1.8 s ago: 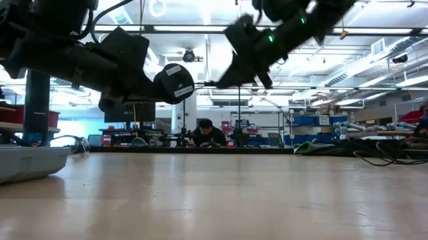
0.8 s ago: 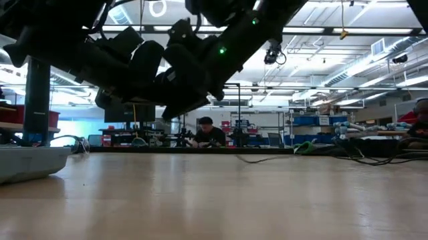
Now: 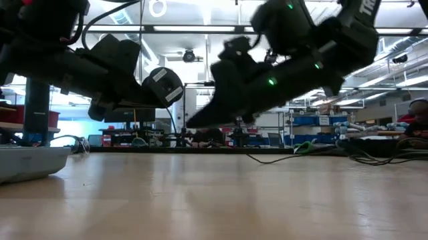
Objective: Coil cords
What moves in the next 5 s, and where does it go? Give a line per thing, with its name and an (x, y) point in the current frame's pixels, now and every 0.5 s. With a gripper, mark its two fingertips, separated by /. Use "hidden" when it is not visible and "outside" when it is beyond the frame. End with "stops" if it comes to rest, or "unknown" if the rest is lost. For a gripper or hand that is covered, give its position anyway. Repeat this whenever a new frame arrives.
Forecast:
black spool with white labels: (163, 87) (166, 89) (168, 90) (170, 89) (173, 87) (177, 85) (185, 81) (191, 80) (194, 83) (195, 87) (194, 89)
thin black cord: (274, 161) (267, 162) stops
robot's left gripper: (160, 104)/(160, 104) (162, 106)/(162, 106) (163, 109)/(163, 109) (165, 108)/(165, 108) (170, 104)/(170, 104) (172, 99)/(172, 99) (175, 87)/(176, 86) (181, 83)/(181, 83) (184, 87)/(184, 85) (183, 93)/(184, 92) (183, 94)/(183, 94)
robot's right gripper: (189, 126)/(190, 126) (191, 103)/(192, 104) (212, 91)/(212, 92) (199, 80)/(198, 82) (191, 86)/(191, 88) (193, 90)/(193, 90) (199, 98)/(199, 98) (198, 96)/(198, 96) (199, 100)/(199, 100) (201, 105)/(201, 105) (201, 106)/(201, 107)

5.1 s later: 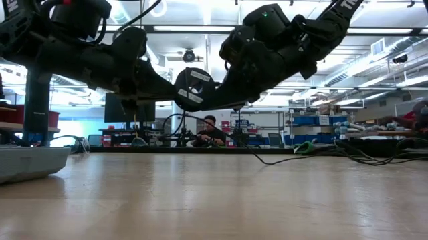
black spool with white labels: (194, 89) (185, 88) (175, 87) (174, 87) (175, 87) (174, 84) (174, 76) (171, 68) (174, 56) (176, 51) (172, 65)
thin black cord: (266, 163) (267, 160) (267, 157) (268, 157) (269, 160) (269, 162) (270, 162) (263, 161) (255, 159) (264, 160) (283, 143)
robot's left gripper: (183, 94)/(183, 94) (179, 96)/(179, 96) (164, 91)/(164, 91) (164, 90)/(164, 90) (164, 90)/(164, 90) (163, 90)/(163, 90) (164, 82)/(164, 82) (164, 70)/(164, 70) (167, 67)/(167, 67) (169, 53)/(169, 53) (161, 70)/(161, 70)
robot's right gripper: (201, 106)/(201, 107) (220, 103)/(220, 106) (247, 100)/(247, 103) (205, 103)/(206, 105) (192, 116)/(194, 118) (188, 105)/(190, 108) (192, 114)/(192, 114) (156, 155)/(156, 155) (137, 143)/(137, 143) (162, 161)/(162, 161) (232, 142)/(232, 142)

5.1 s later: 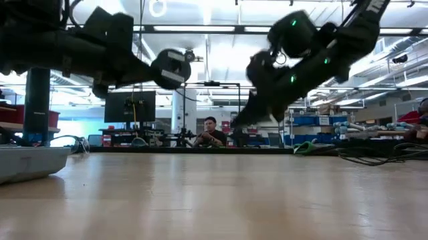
black spool with white labels: (171, 69) (176, 89) (179, 90) (186, 78) (186, 71) (178, 80) (174, 91) (173, 102) (172, 110) (173, 105) (175, 94)
thin black cord: (288, 137) (281, 123) (279, 119) (284, 146) (281, 157) (281, 158) (279, 155) (276, 151) (274, 148) (273, 149) (272, 152)
robot's left gripper: (161, 77)/(161, 77) (165, 94)/(165, 94) (168, 95)/(168, 95) (177, 84)/(177, 84) (179, 72)/(179, 72) (167, 86)/(167, 86) (160, 98)/(160, 98) (161, 110)/(161, 110) (160, 115)/(160, 115) (160, 113)/(160, 113) (163, 101)/(163, 101)
robot's right gripper: (231, 125)/(231, 125) (203, 71)/(203, 71) (188, 37)/(188, 37) (171, 79)/(171, 79) (186, 123)/(186, 123) (207, 125)/(208, 125) (221, 138)/(224, 141) (223, 140)/(225, 142) (197, 110)/(197, 110) (221, 120)/(221, 120) (193, 135)/(194, 138)

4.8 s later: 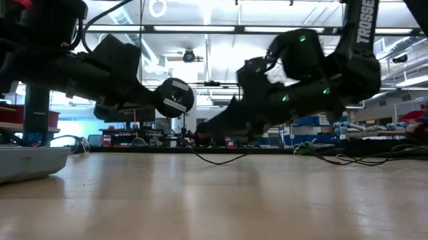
black spool with white labels: (175, 97) (176, 89) (177, 84) (177, 90) (176, 90) (175, 91) (171, 91) (166, 90) (167, 90) stops
thin black cord: (271, 150) (274, 156) (274, 155) (284, 143) (284, 150) (284, 156) (284, 160) stops
robot's left gripper: (163, 102)/(163, 102) (165, 94)/(165, 94) (167, 90)/(167, 90) (166, 96)/(166, 96) (165, 102)/(165, 102) (166, 99)/(166, 99) (163, 93)/(163, 93) (156, 96)/(156, 96) (156, 96)/(156, 96) (157, 96)/(157, 96) (158, 100)/(158, 100)
robot's right gripper: (200, 130)/(200, 131) (197, 155)/(200, 159) (197, 160)/(198, 161) (224, 136)/(224, 136) (210, 66)/(210, 66) (161, 84)/(161, 85) (177, 135)/(179, 135) (198, 113)/(199, 114) (205, 131)/(207, 134) (207, 133)/(207, 133) (209, 92)/(209, 92)

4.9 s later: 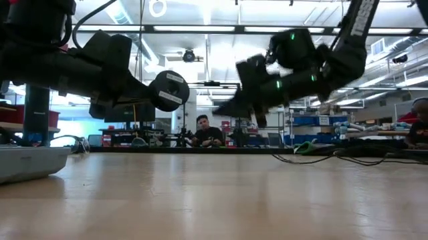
black spool with white labels: (169, 91) (173, 95) (174, 92) (168, 87) (166, 85) (170, 77) (175, 71) (175, 81) (175, 87) (174, 86) (169, 83)
thin black cord: (286, 160) (270, 160) (261, 161) (261, 159) (261, 158) (258, 158) (254, 159) (254, 162) (252, 160) (255, 158) (261, 160)
robot's left gripper: (158, 97)/(158, 97) (168, 103)/(168, 103) (167, 95)/(167, 95) (156, 94)/(156, 94) (157, 94)/(157, 94) (158, 88)/(158, 88) (168, 78)/(168, 78) (165, 88)/(165, 88) (165, 97)/(165, 97) (165, 94)/(165, 94) (159, 91)/(159, 91)
robot's right gripper: (213, 112)/(213, 112) (170, 70)/(170, 70) (165, 110)/(167, 111) (207, 126)/(208, 129) (189, 121)/(191, 123) (189, 134)/(190, 135) (182, 161)/(182, 161) (210, 119)/(210, 119) (195, 66)/(195, 66) (161, 80)/(161, 81) (164, 133)/(165, 133)

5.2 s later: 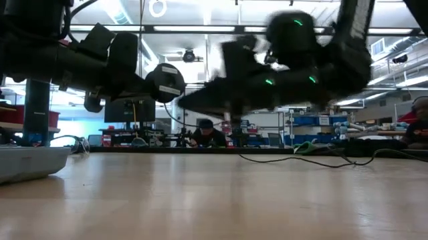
black spool with white labels: (165, 83) (166, 83) (167, 84) (166, 84) (166, 84) (167, 77) (167, 78) (168, 87) (174, 98) (173, 98) (167, 92)
thin black cord: (264, 161) (264, 160) (264, 159) (264, 158) (264, 160) (264, 159) (267, 158) (283, 149) (280, 145) (277, 148) (275, 154)
robot's left gripper: (156, 90)/(156, 90) (156, 91)/(156, 91) (157, 91)/(157, 91) (157, 92)/(157, 92) (157, 92)/(157, 92) (158, 85)/(158, 85) (158, 85)/(158, 85) (159, 94)/(159, 94) (165, 110)/(165, 110) (168, 103)/(168, 103) (154, 95)/(154, 95)
robot's right gripper: (180, 106)/(180, 106) (193, 116)/(193, 117) (189, 131)/(192, 134) (192, 132)/(196, 132) (207, 103)/(210, 103) (198, 132)/(199, 132) (205, 140)/(205, 140) (211, 123)/(211, 123) (187, 72)/(187, 72) (163, 97)/(164, 97) (178, 123)/(180, 124)

